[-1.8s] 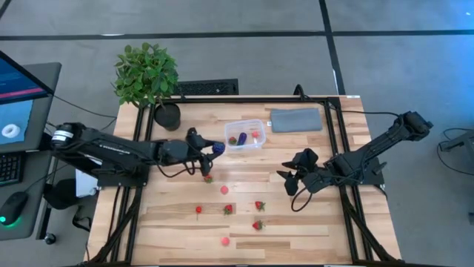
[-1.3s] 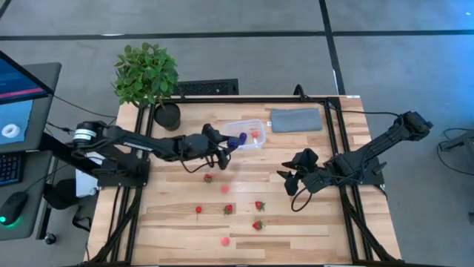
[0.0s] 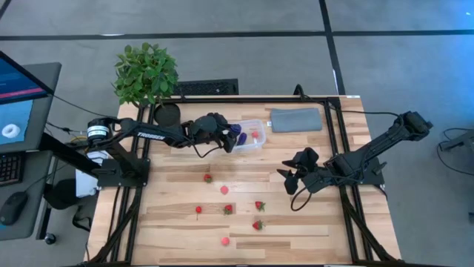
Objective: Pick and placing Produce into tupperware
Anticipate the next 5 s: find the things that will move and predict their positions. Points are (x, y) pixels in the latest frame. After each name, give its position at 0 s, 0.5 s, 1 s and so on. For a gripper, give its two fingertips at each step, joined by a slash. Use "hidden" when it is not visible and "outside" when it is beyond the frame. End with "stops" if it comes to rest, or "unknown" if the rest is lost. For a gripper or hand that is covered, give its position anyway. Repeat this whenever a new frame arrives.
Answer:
robot's left gripper: (234, 125)/(239, 132) (234, 125)/(239, 132) (236, 124)/(241, 131) (240, 128)/(245, 134) (238, 128)/(243, 134) (237, 127)/(243, 135) (236, 126)/(243, 134) (237, 126)/(244, 135) (244, 129)/(249, 139) (249, 144)/(252, 155) (245, 159)/(246, 171)

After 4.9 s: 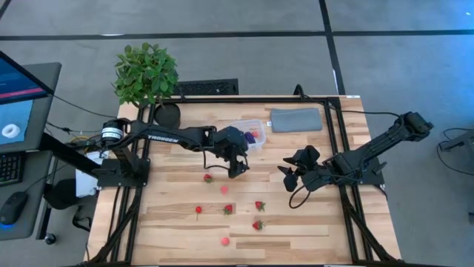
robot's left gripper: (247, 156)/(249, 167) (234, 170)/(235, 182) (228, 159)/(229, 173) (206, 147)/(209, 160) (193, 155)/(196, 167) (192, 160)/(194, 172) (195, 162)/(197, 174) (200, 167)/(199, 180) (208, 174)/(207, 186) stops

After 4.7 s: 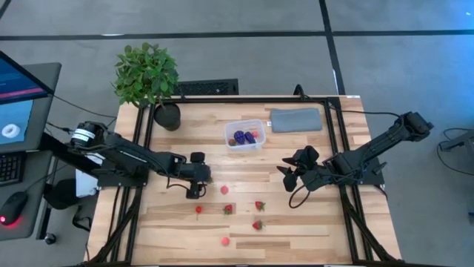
robot's left gripper: (208, 173)/(207, 184) (209, 172)/(207, 184) (209, 172)/(207, 184) (209, 171)/(207, 183) (210, 172)/(208, 183) (212, 174)/(210, 186) (211, 175)/(209, 185) (210, 176)/(208, 183) (215, 173)/(214, 180) (231, 163)/(230, 170) (238, 138)/(239, 145)
robot's right gripper: (277, 167)/(283, 159) (277, 167)/(283, 159) (277, 167)/(283, 159) (277, 167)/(283, 159) (277, 167)/(283, 159) (277, 167)/(283, 159) (276, 169)/(282, 161) (268, 177)/(274, 170) (268, 178)/(273, 171) (268, 180)/(273, 172) (269, 184)/(274, 176)

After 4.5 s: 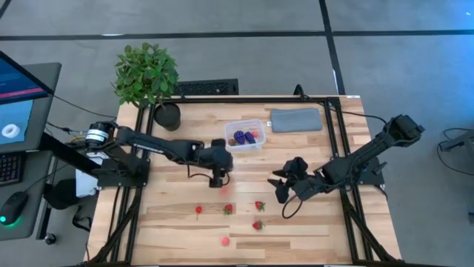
red toy strawberry: hidden hidden hidden (237, 124) hidden hidden (233, 134) stops
robot's left gripper: (231, 163)/(230, 170) (238, 138)/(239, 145) (238, 122)/(239, 129) (239, 126)/(241, 132) (236, 124)/(238, 130) (235, 126)/(236, 132) (234, 124)/(236, 131) (235, 124)/(237, 133) (237, 134)/(237, 144) (219, 160)/(218, 170) (214, 170)/(212, 180)

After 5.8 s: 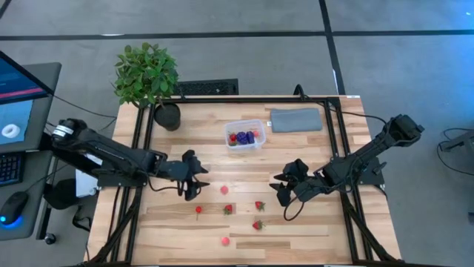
small pink toy peach: (224, 190) (224, 190) (224, 190) (224, 190) (224, 190) (224, 190) (224, 190) (224, 190) (224, 189) (228, 188) (237, 177)
robot's left gripper: (209, 172)/(210, 183) (208, 179)/(209, 190) (212, 183)/(213, 193) (215, 181)/(215, 193) (217, 180)/(217, 191) (219, 182)/(218, 192) (226, 187)/(225, 197) (227, 185)/(226, 196) (226, 187)/(226, 192) (229, 187)/(229, 192) (241, 177)/(241, 182)

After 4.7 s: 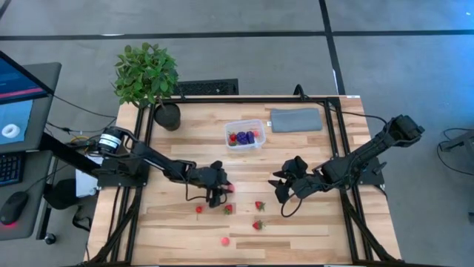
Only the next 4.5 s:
small pink toy peach: (230, 188) (241, 169) (248, 144) (246, 128) (249, 127) hidden hidden hidden (256, 139) (256, 139)
robot's left gripper: (232, 186)/(232, 191) (243, 168)/(244, 173) (249, 143)/(250, 148) (247, 124)/(249, 129) (249, 126)/(250, 131) (255, 130)/(256, 134) (253, 130)/(254, 135) (253, 130)/(255, 137) (241, 123)/(241, 132) (211, 135)/(211, 146)
robot's right gripper: (268, 181)/(273, 173) (268, 181)/(273, 174) (269, 181)/(274, 173) (269, 182)/(274, 174) (266, 186)/(271, 178) (267, 189)/(271, 181) (267, 189)/(272, 181) (267, 189)/(272, 180) (271, 199)/(274, 189) (268, 207)/(271, 197)

